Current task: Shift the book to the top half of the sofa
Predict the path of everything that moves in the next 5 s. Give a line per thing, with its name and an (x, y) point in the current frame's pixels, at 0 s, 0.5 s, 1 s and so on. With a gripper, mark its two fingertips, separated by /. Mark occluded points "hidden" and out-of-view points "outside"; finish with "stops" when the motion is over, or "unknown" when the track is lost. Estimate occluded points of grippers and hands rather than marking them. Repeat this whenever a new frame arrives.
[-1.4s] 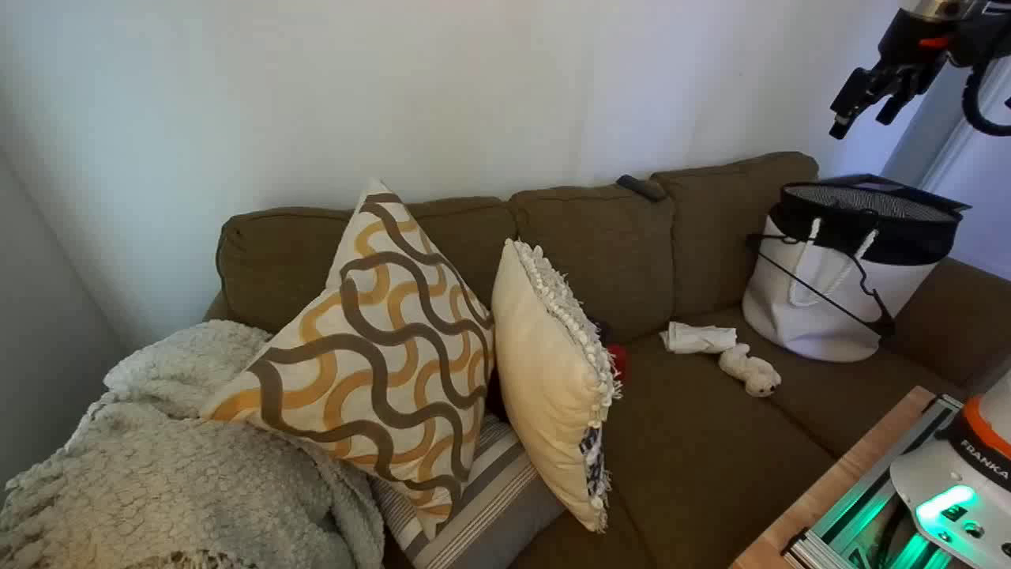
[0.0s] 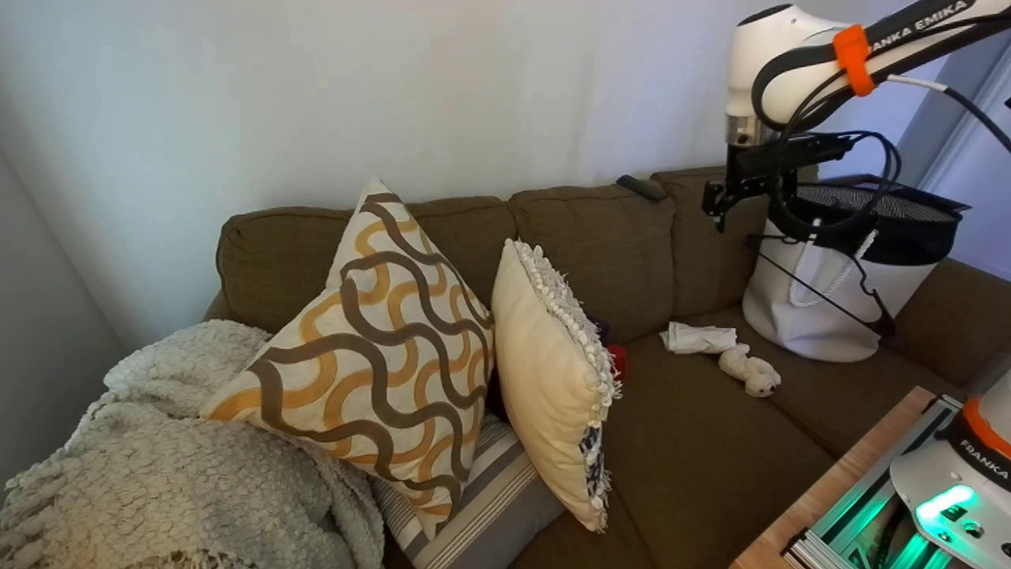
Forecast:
gripper: (771, 219)/(724, 229) (753, 224)/(708, 235) (705, 237)/(672, 244) (662, 248)/(641, 256) (651, 247)/(636, 256) (646, 261)/(644, 272) (634, 259)/(640, 273) (621, 288)/(630, 306) (603, 289)/(607, 309) (588, 298)/(584, 321) (580, 311)/(576, 331)

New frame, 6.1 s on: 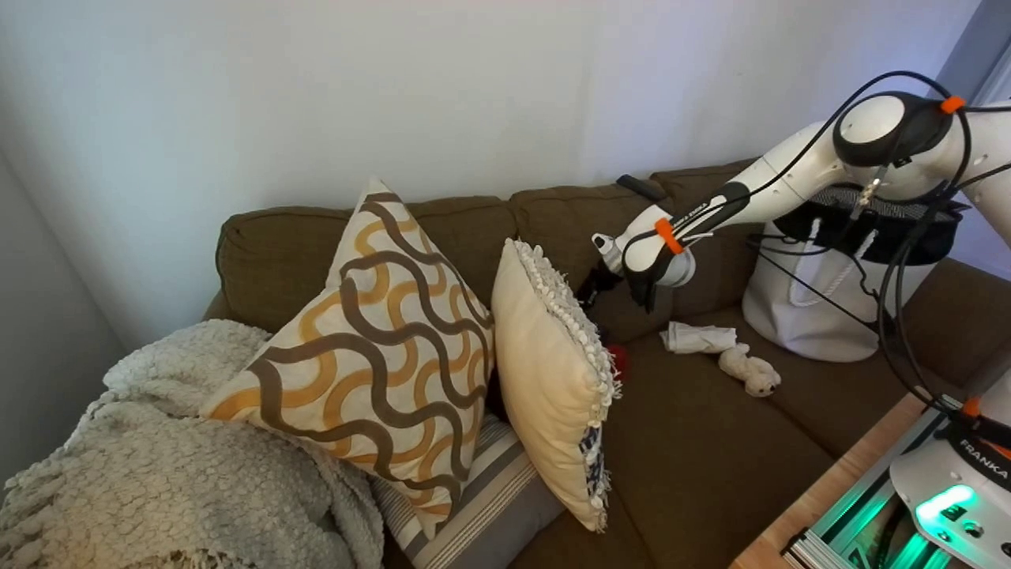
purple paperback book: (566, 321) (591, 251) (613, 185) (618, 152) (627, 130) (612, 146) (588, 175) (565, 154) (558, 169) (560, 179) (560, 187)
gripper: (569, 312)/(569, 314) (606, 257)/(607, 259) (626, 165)/(627, 168) (627, 128)/(628, 132) (641, 116)/(641, 120) (634, 103)/(634, 107) (595, 158)/(595, 162) (579, 144)/(579, 149) (574, 158)/(573, 162) (569, 145)/(569, 149) (573, 197)/(573, 201)

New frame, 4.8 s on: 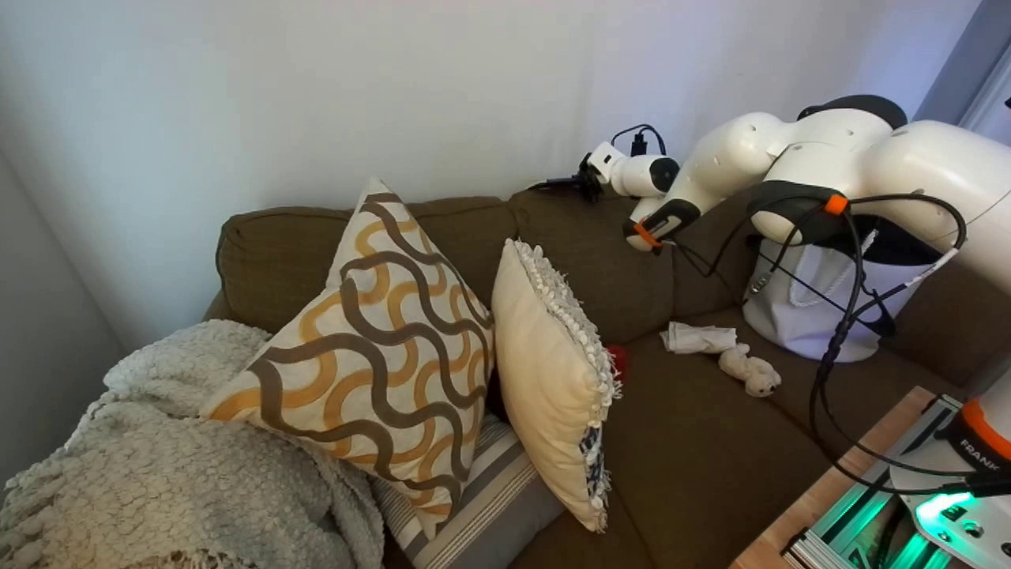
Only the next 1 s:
gripper: (574, 178)/(574, 181) (572, 200)/(572, 204) (572, 181)/(575, 201)

